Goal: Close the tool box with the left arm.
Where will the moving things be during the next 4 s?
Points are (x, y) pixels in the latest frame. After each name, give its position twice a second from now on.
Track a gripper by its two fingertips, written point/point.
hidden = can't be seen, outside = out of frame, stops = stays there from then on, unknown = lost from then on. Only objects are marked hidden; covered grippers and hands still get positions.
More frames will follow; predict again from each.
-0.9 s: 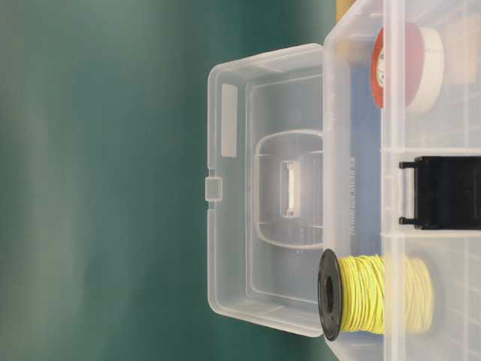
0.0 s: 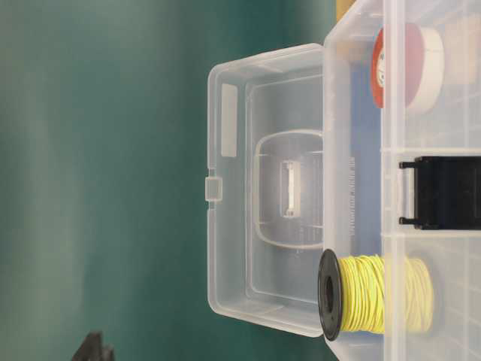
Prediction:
clear plastic toolbox lid: (267, 190) (267, 190) (267, 190) (256, 190) (248, 189) (247, 184) (270, 182) (299, 181) (329, 181)
black robot gripper: outside outside (228, 219)/(223, 216) (210, 217)/(205, 213) (194, 236)/(188, 230) (205, 288)/(199, 280) outside outside outside

